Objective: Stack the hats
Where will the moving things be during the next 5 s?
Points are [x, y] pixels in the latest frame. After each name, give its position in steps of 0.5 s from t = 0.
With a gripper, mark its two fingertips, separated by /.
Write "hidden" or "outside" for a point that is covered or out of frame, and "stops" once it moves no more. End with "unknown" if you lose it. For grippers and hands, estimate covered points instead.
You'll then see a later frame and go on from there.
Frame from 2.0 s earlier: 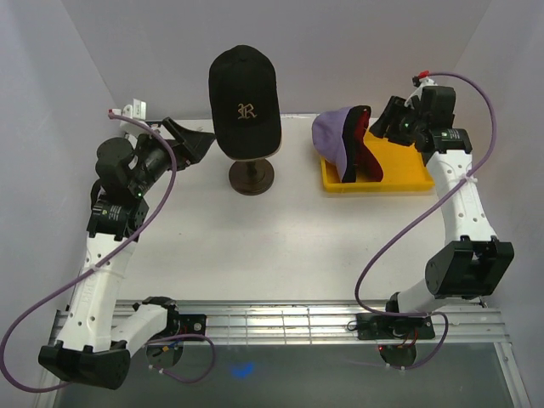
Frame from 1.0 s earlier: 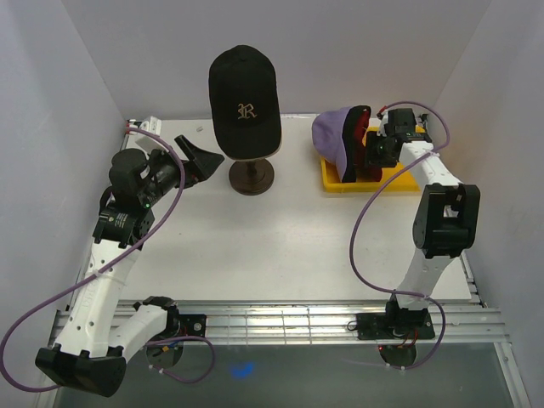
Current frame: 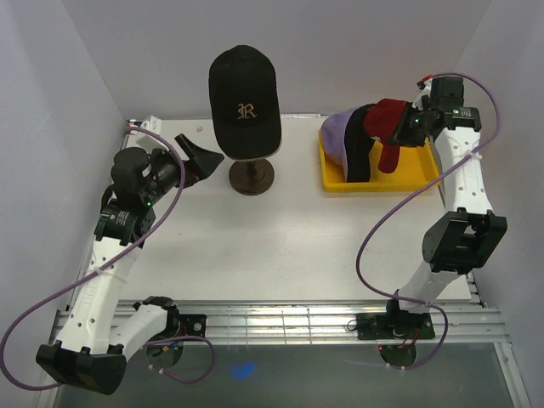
red LA cap: [388, 129] [383, 90] [297, 16] [242, 12] [242, 28] [241, 42] [240, 55] [241, 58] stops
robot's left gripper: [203, 163]/[222, 155] [203, 163]/[222, 154] [205, 167]/[224, 157] [205, 168]/[224, 158] [205, 168]/[224, 159] [204, 168]/[224, 158] [202, 166]/[222, 156] [202, 162]/[223, 151] [197, 138]/[216, 128] [185, 112]/[194, 96] [200, 101]/[201, 86]
robot's right gripper: [387, 141]/[387, 141] [383, 104]/[383, 104] outside [259, 39]/[259, 39] [262, 55]/[262, 55] [264, 67]/[264, 67] [264, 82]/[264, 82] [267, 86]/[267, 86] [267, 85]/[267, 85] [267, 84]/[267, 84] [269, 88]/[269, 88]

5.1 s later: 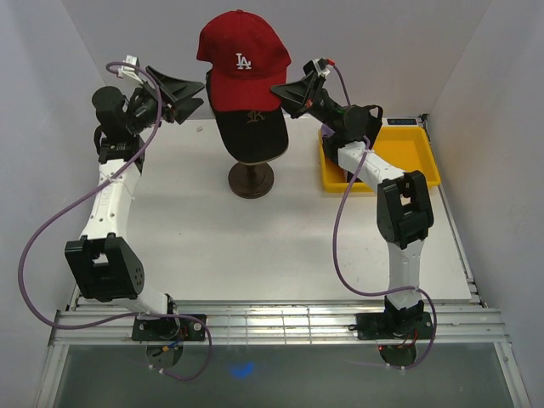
red LA cap: [243, 60] [242, 61] [242, 61] [242, 61] [243, 60] [243, 60] [242, 59] [239, 66] [241, 79] [244, 90] [246, 99]
robot's left gripper: [201, 99]/[202, 84] [204, 96]/[203, 83] [212, 98]/[210, 86] [215, 95]/[214, 89] [215, 94]/[214, 92] [215, 95]/[215, 94] [217, 97]/[217, 96] [217, 109]/[217, 108] [219, 120]/[219, 119] [221, 133]/[221, 132] [225, 141]/[225, 140]
robot's right gripper: [269, 88]/[269, 88] [268, 89]/[268, 89] [268, 89]/[268, 89] [267, 90]/[267, 90] [267, 88]/[267, 88] [268, 89]/[264, 96] [274, 85]/[273, 90] [271, 81]/[271, 84] [274, 96]/[274, 98] [275, 111]/[275, 113] [276, 120]/[276, 122]

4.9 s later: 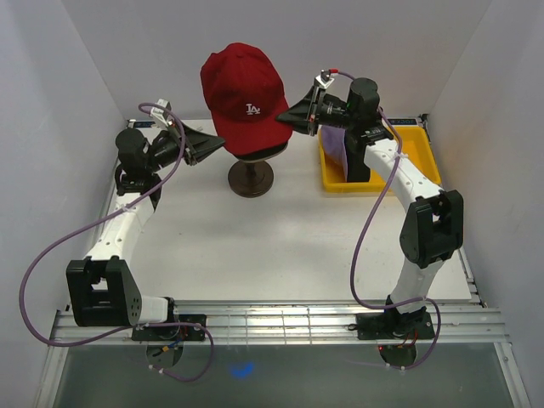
robot's left gripper: [224, 140]/[224, 140] [225, 144]/[225, 143] [226, 143]/[226, 143] [225, 144]/[225, 143] [224, 148]/[225, 145] [225, 147]/[225, 144] [224, 145]/[225, 142] [215, 142]/[216, 139] [208, 148]/[211, 143] [201, 146]/[205, 141] [201, 149]/[205, 144]
robot's right gripper: [275, 119]/[276, 121] [276, 122]/[276, 124] [283, 121]/[285, 126] [287, 126]/[289, 129] [289, 118]/[292, 122] [282, 122]/[286, 126] [281, 130]/[284, 134] [285, 129]/[290, 135] [324, 114]/[330, 119] [353, 134]/[360, 137] [355, 151]/[361, 153]

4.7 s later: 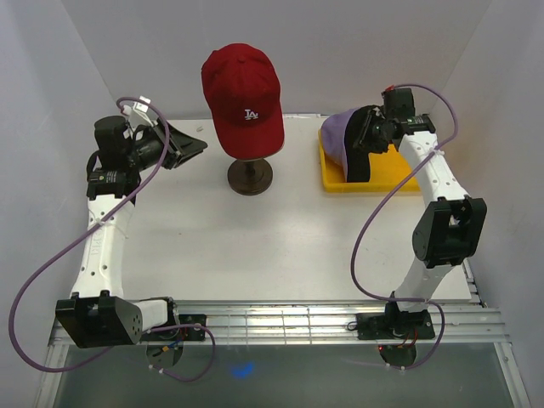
black NY cap: [357, 142] [359, 142] [368, 140] [387, 134] [363, 60] [312, 9] [250, 2] [240, 8] [235, 13] [225, 18] [224, 17]
purple cap: [343, 142] [344, 142] [347, 143] [355, 146] stops
robot's left gripper: [201, 147]/[205, 143] [202, 152]/[206, 147] [201, 157]/[205, 152] [202, 158]/[206, 153] [203, 153]/[207, 148] [207, 111]/[208, 104] [205, 75]/[204, 68] [204, 61]/[198, 52] [202, 53]/[195, 46] [211, 50]/[207, 45] [214, 47]/[212, 45]
robot's right gripper: [354, 146]/[360, 148] [353, 154]/[359, 156] [355, 159]/[355, 159] [377, 138]/[377, 138] [370, 101]/[370, 101] [319, 19]/[319, 19] [275, 27]/[275, 27] [271, 32]/[271, 32] [266, 39]/[266, 39] [259, 44]/[259, 44] [265, 43]/[265, 43]

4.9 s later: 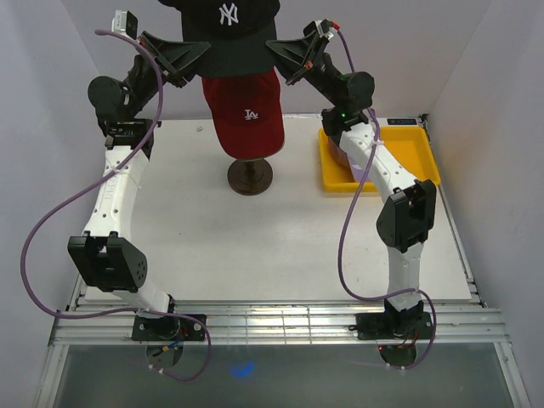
black NY cap: [224, 17] [231, 15] [237, 31] [235, 45] [238, 55] [240, 64] [241, 72] [242, 85] [242, 97] [242, 103] [242, 103]
robot's left gripper: [212, 46]/[210, 44] [220, 45]/[219, 42] [223, 53]/[222, 50] [222, 70]/[221, 66] [223, 84]/[223, 81] [226, 91]/[226, 88] [228, 98]/[228, 96] [230, 115]/[230, 113] [232, 131]/[232, 129] [232, 138]/[232, 136] [231, 137]/[231, 135]
robot's right gripper: [264, 43]/[264, 43] [268, 41]/[268, 41] [270, 50]/[270, 50] [268, 65]/[268, 65] [269, 79]/[269, 79] [271, 86]/[271, 86] [272, 93]/[272, 93] [274, 107]/[274, 107] [276, 122]/[276, 122] [276, 129]/[276, 129] [275, 128]/[275, 128]

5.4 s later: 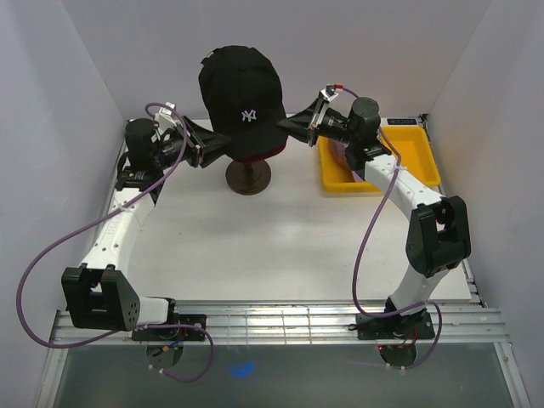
red LA cap: [244, 105] [245, 103] [246, 100] [246, 100] [246, 100] [246, 100] [246, 100] [246, 100] [245, 100] [250, 98] [252, 97]
black NY cap: [243, 102] [244, 97] [246, 93] [246, 93] [246, 93] [246, 93] [246, 93] [245, 93] [245, 93] [249, 92] [252, 91]
robot's left gripper: [228, 148]/[230, 138] [225, 155]/[228, 144] [225, 155]/[228, 145] [220, 151]/[223, 142] [178, 83]/[185, 73] [181, 62]/[186, 52] [183, 61]/[188, 52] [184, 62]/[189, 54] [185, 64]/[189, 56] [185, 61]/[190, 54] [191, 58]/[196, 53]
robot's right gripper: [277, 125]/[277, 125] [282, 120]/[282, 126] [291, 125]/[294, 135] [317, 109]/[321, 119] [306, 106]/[313, 117] [286, 125]/[293, 138] [273, 135]/[278, 149] [272, 125]/[274, 139] [273, 126]/[273, 130] [291, 118]/[290, 120] [288, 115]/[287, 117]

